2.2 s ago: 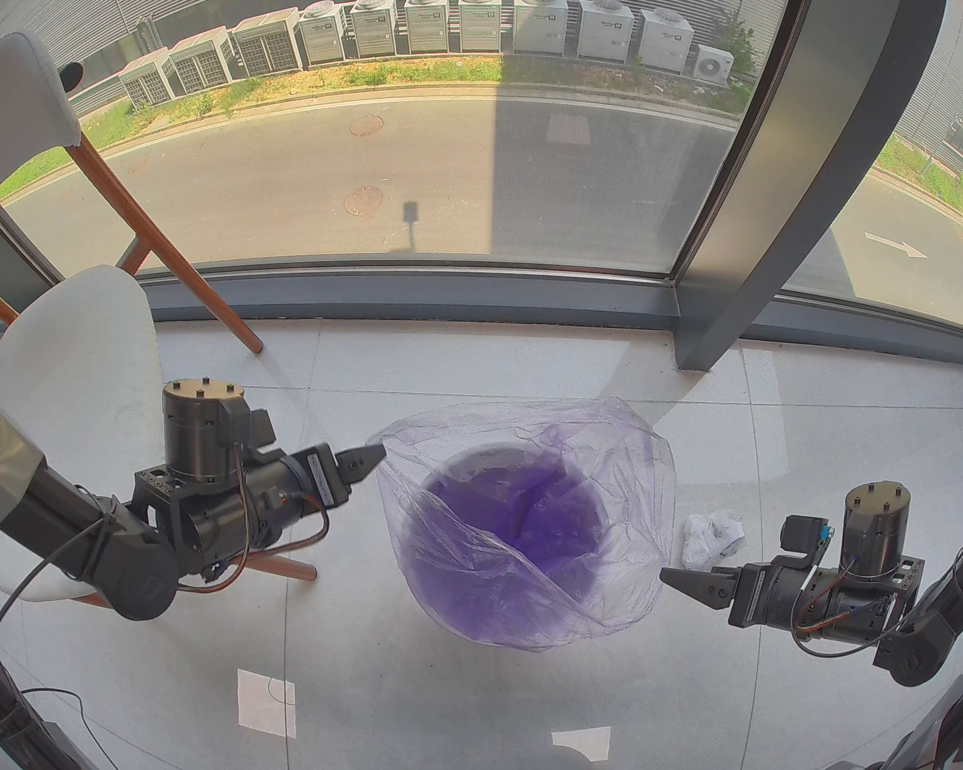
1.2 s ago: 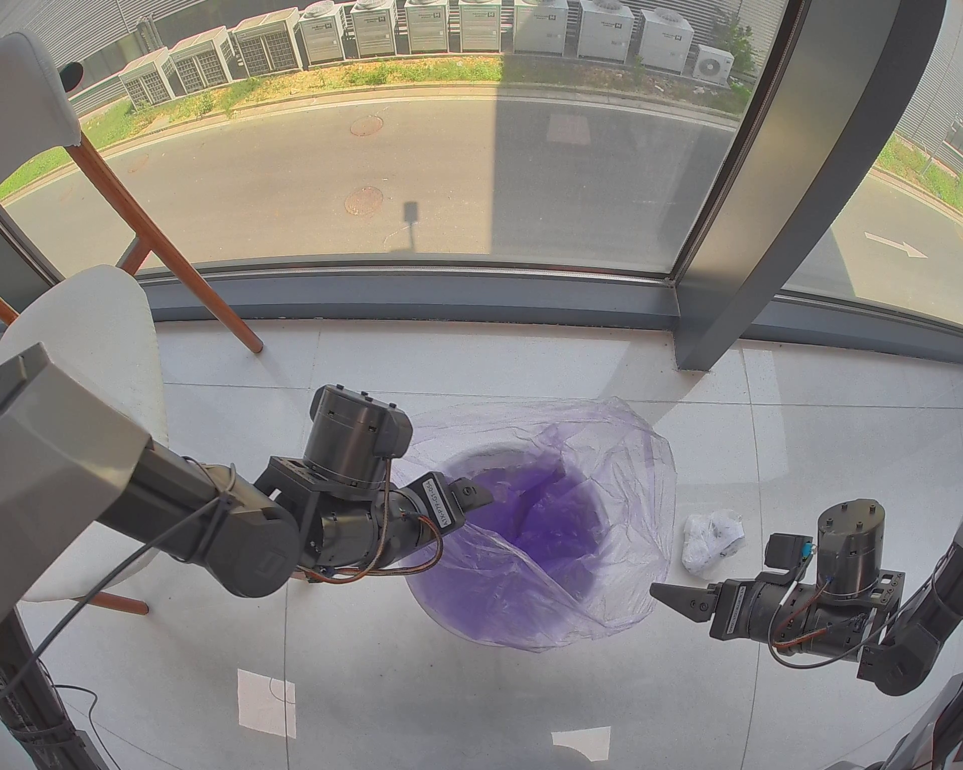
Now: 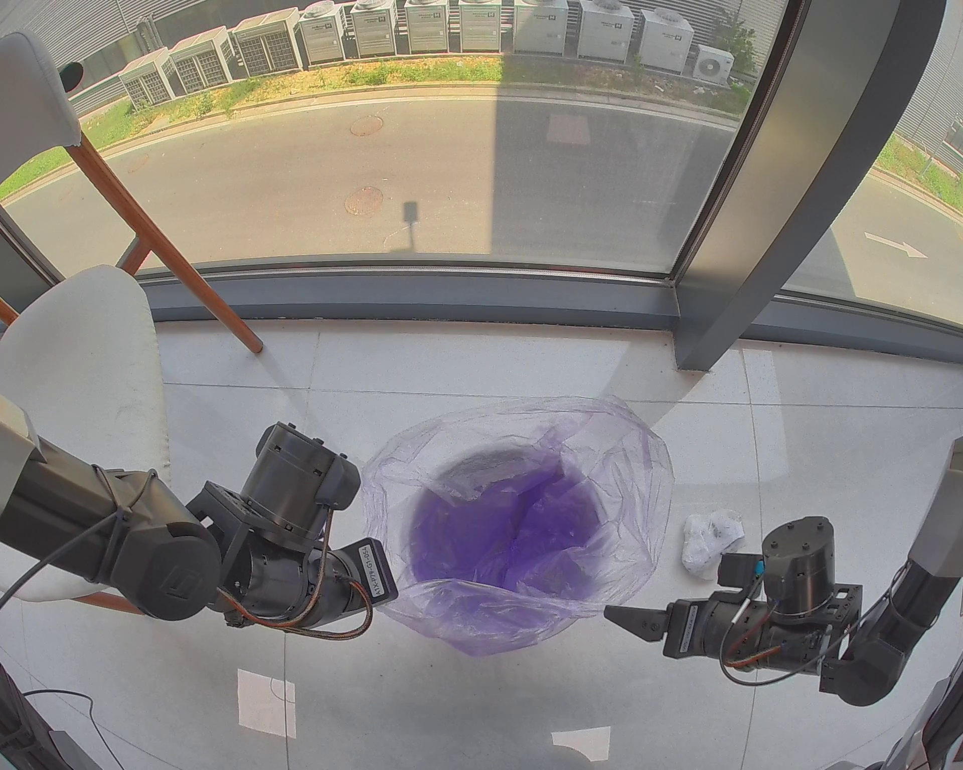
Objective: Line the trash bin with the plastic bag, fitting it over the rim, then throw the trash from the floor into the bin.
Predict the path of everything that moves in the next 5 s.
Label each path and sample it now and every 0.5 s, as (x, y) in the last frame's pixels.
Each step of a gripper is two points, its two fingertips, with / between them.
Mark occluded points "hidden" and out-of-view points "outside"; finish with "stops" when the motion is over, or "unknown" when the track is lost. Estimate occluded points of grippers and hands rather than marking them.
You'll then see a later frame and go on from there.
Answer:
purple plastic bag: (516, 523) (516, 523) (512, 523) (524, 546) (537, 559) (540, 561) (536, 560) (533, 559) stops
robot's left gripper: (377, 598)/(381, 596) (374, 606)/(378, 605) (361, 632)/(365, 630) (353, 645)/(358, 645) (351, 641)/(355, 642) (357, 628)/(361, 629) (354, 638)/(358, 639) (349, 614)/(353, 615) (342, 589)/(381, 596) (301, 619)/(384, 645) (326, 551)/(412, 583)
robot's right gripper: (612, 614)/(672, 612) (583, 572)/(641, 579) (614, 564)/(617, 564) (631, 606)/(633, 606) (623, 626)/(626, 625) (626, 618)/(629, 618) (627, 624)/(629, 624) (624, 612)/(630, 611) (604, 617)/(664, 613) (608, 623)/(669, 614) (607, 624)/(670, 613)

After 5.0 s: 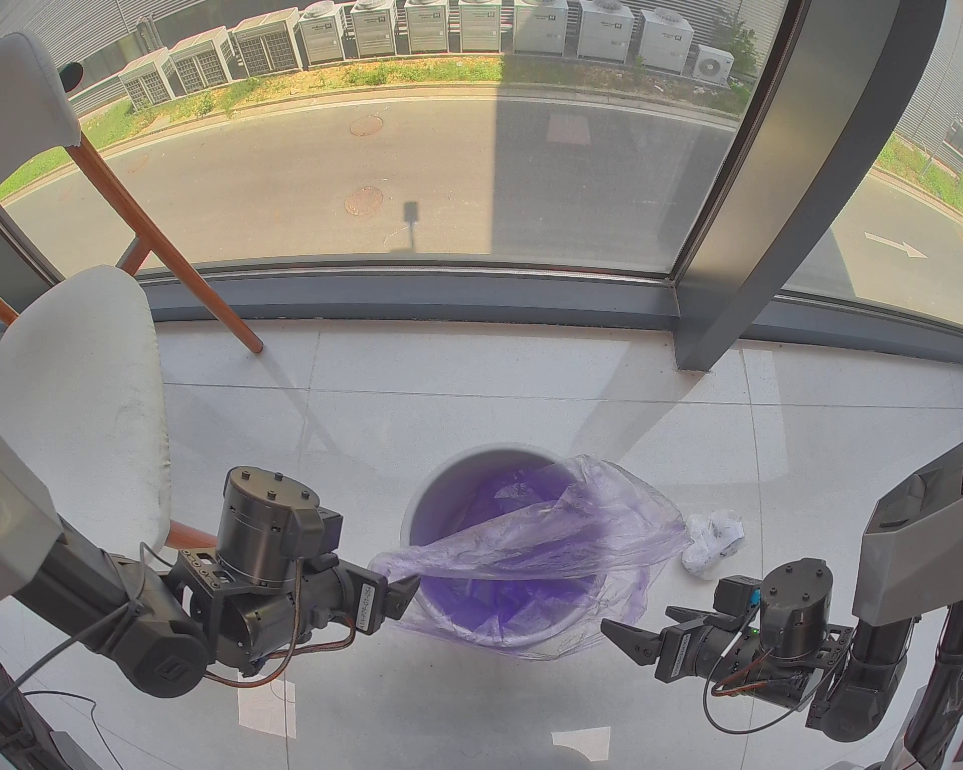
purple plastic bag: (528, 559) (531, 559) (526, 554) (516, 550) (514, 549) (513, 549) (509, 550) (503, 548) (504, 536) (507, 524) (509, 526)
robot's left gripper: (326, 551)/(412, 583) (381, 544)/(454, 574) (412, 526)/(416, 527) (373, 479)/(377, 480) (375, 477)/(379, 478) (376, 476)/(380, 477) (374, 475)/(378, 476) (373, 474)/(377, 474) (382, 461)/(386, 461) (373, 451)/(376, 451) (387, 451)/(390, 451)
robot's right gripper: (607, 624)/(670, 613) (595, 628)/(659, 624) (598, 626)/(662, 622) (587, 606)/(653, 604) (584, 621)/(656, 583) (583, 571)/(641, 516) (554, 552)/(611, 502) (564, 531)/(582, 515) (589, 453)/(591, 451) (595, 405)/(597, 403) (586, 415)/(589, 414)

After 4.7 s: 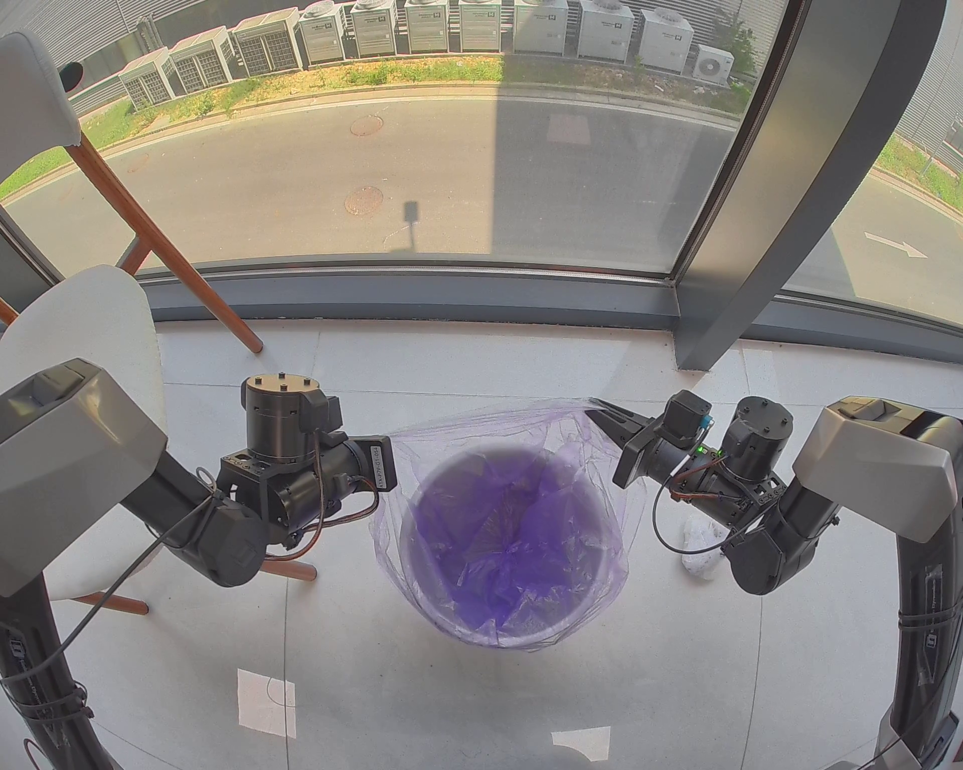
robot's left gripper: (378, 443)/(382, 443) (387, 460)/(390, 460) (379, 472)/(382, 471) (381, 466)/(383, 465) (391, 479)/(395, 478) (353, 499)/(416, 482) (327, 491)/(387, 467) (331, 543)/(390, 511) (326, 563)/(388, 532) (320, 564)/(382, 532) (324, 543)/(387, 508)
robot's right gripper: (588, 401)/(591, 400) (591, 420)/(594, 419) (598, 428)/(600, 428) (582, 434)/(625, 436) (611, 425)/(659, 434) (649, 468)/(700, 480) (659, 554)/(714, 558) (640, 579)/(697, 579) (615, 570)/(671, 572) (612, 573)/(667, 575) (609, 581)/(665, 581)

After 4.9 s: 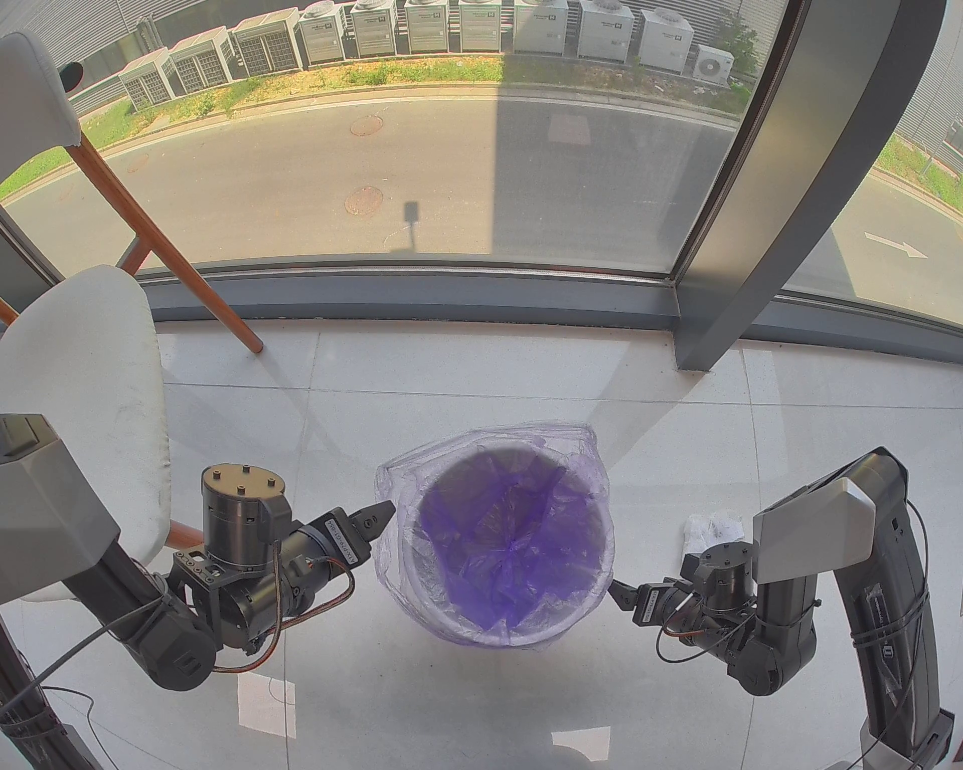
purple plastic bag: (498, 532) (498, 532) (500, 534) (504, 537) (504, 537) (501, 537) (500, 529) (499, 497) (498, 468) stops
crumpled white paper: (712, 540) (712, 540) (712, 540) (712, 540) (712, 540) (712, 540) (711, 535) (709, 513) (707, 492) stops
round grey trash bin: (509, 543) (509, 543) (509, 543) (509, 543) (509, 543) (509, 543) (509, 534) (508, 500) (507, 469) stops
robot's left gripper: (326, 545)/(389, 511) (325, 540)/(386, 504) (332, 570)/(392, 540) (337, 590)/(395, 563) (333, 605)/(393, 581) (310, 598)/(376, 570) (331, 630)/(401, 608) (329, 638)/(402, 626) (363, 644)/(441, 645) (397, 601)/(474, 596) (403, 588)/(479, 583)
robot's right gripper: (610, 580)/(666, 582) (612, 580)/(670, 577) (622, 512)/(679, 519) (653, 480)/(709, 491) (670, 501)/(727, 512) (673, 513)/(731, 522) (674, 530)/(733, 537) (677, 544)/(736, 551) stops

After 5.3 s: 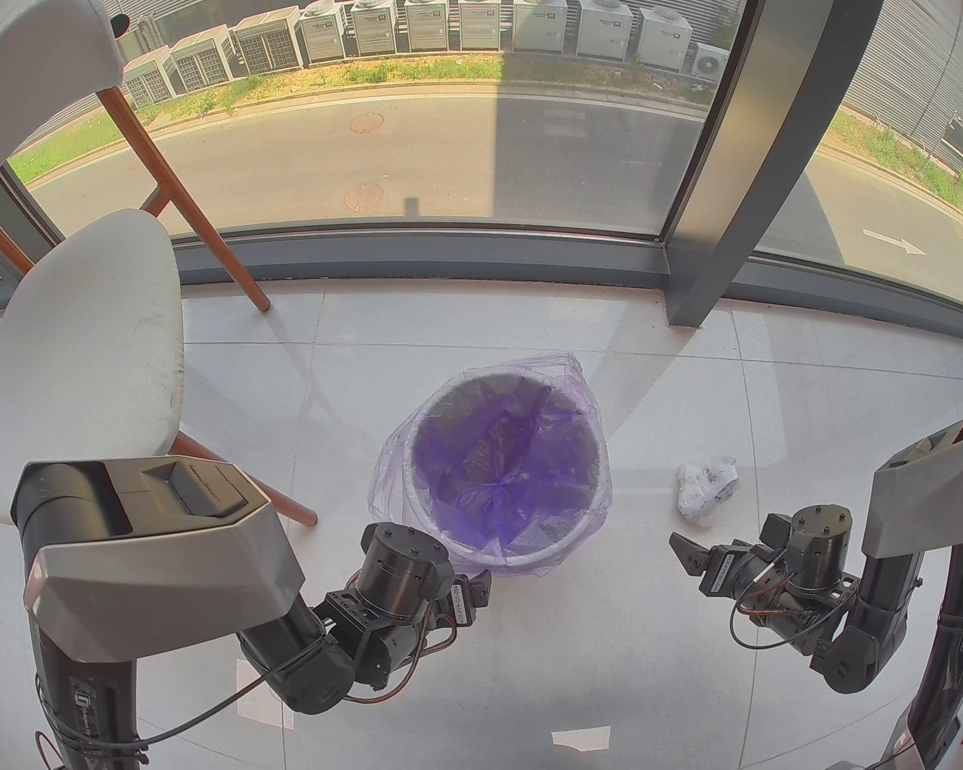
robot's left gripper: (406, 583)/(483, 578) (409, 571)/(485, 563) (410, 566)/(484, 559) (406, 575)/(477, 567) (408, 585)/(476, 579) (391, 582)/(464, 576) (327, 588)/(408, 581) (249, 548)/(307, 517) (213, 548)/(263, 510) (205, 555)/(253, 517) (201, 568)/(251, 533)
robot's right gripper: (677, 538)/(735, 546) (677, 538)/(735, 546) (675, 540)/(734, 547) (670, 549)/(730, 555) (656, 567)/(718, 568) (658, 566)/(720, 567) (682, 544)/(741, 550) (728, 487)/(778, 489) (714, 449)/(761, 454) (705, 461)/(750, 466) (720, 474)/(724, 475)

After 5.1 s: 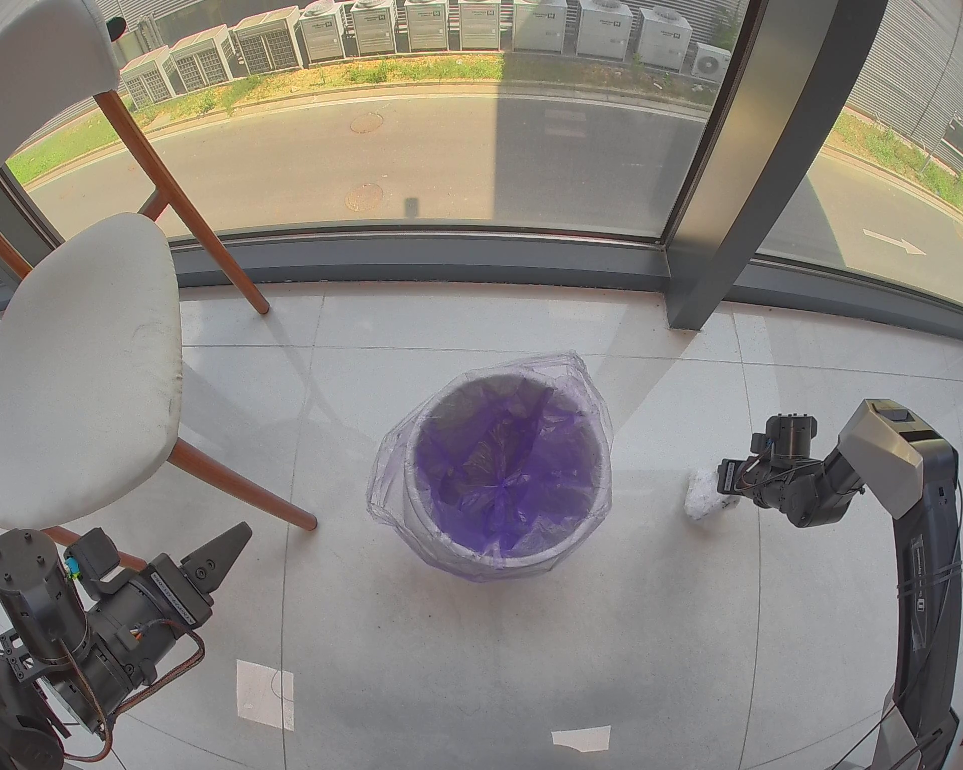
crumpled white paper: (712, 490) (722, 421) (614, 358) (557, 383) (506, 439) (495, 456) (497, 466) (504, 472) stops
robot's left gripper: (198, 567)/(248, 532) (187, 553)/(238, 519) (180, 517)/(229, 475) (180, 518)/(229, 476) (181, 535)/(231, 497) (180, 541)/(231, 504) (180, 544)/(230, 508) (179, 543)/(230, 508) (132, 545)/(178, 509) (71, 570)/(117, 545) (57, 632)/(114, 644)
robot's right gripper: (722, 468)/(727, 469) (733, 386)/(737, 386) (626, 315)/(632, 314) (566, 337)/(573, 335) (515, 404)/(521, 400) (500, 426)/(506, 423) (488, 437)/(509, 425) (488, 380)/(553, 350) (690, 317)/(752, 298) (899, 423)/(941, 399) (900, 611)/(949, 581)

